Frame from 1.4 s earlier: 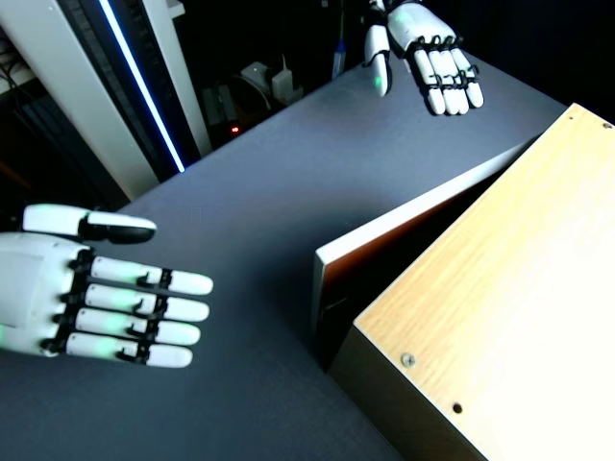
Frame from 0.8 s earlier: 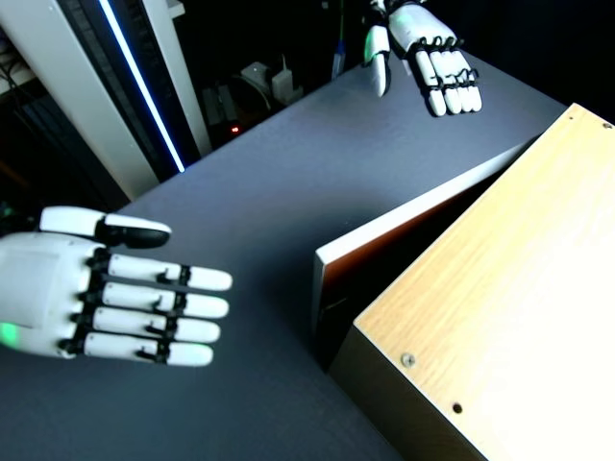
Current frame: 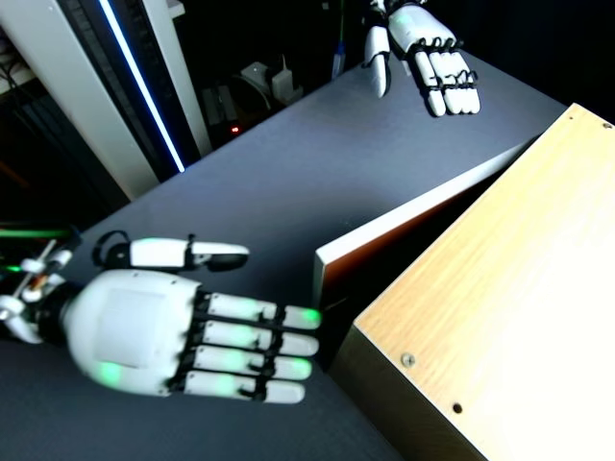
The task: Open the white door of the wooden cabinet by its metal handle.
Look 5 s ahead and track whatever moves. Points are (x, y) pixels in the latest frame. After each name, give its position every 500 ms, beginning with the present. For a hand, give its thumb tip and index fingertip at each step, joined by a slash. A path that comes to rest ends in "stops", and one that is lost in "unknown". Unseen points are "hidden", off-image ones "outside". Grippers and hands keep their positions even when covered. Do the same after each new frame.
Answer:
white cabinet door with brown inner face: (406, 242) (406, 242) (406, 242) (393, 208) (391, 197) (390, 189) (392, 176) (395, 163) (401, 150) (410, 139) (417, 133)
left robot hand: (247, 254)/(318, 319) (266, 264)/(339, 337) (267, 260)/(339, 327) (256, 215)/(336, 258) (239, 190)/(319, 220) (233, 158)/(314, 183) (233, 147)/(312, 161) (242, 135)/(317, 143) (257, 121)/(329, 123) (272, 100)/(342, 91) (277, 84)/(346, 65)
right robot hand: (381, 95)/(439, 114) (380, 95)/(437, 116) (378, 98)/(434, 119) (378, 97)/(435, 118) (378, 96)/(434, 117) (378, 96)/(434, 116) (380, 97)/(435, 117) (379, 97)/(435, 116) (382, 96)/(441, 113) (391, 95)/(452, 109) (392, 95)/(453, 109)

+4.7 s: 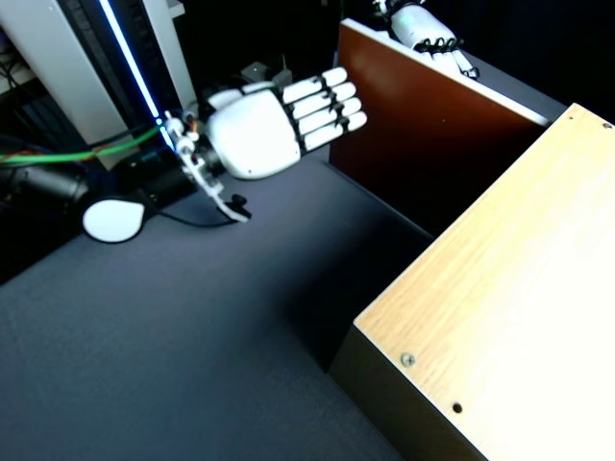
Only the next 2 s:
left robot hand: (277, 88)/(345, 74) (278, 82)/(347, 59) (275, 91)/(347, 80) (252, 125)/(330, 133) (225, 145)/(303, 167)

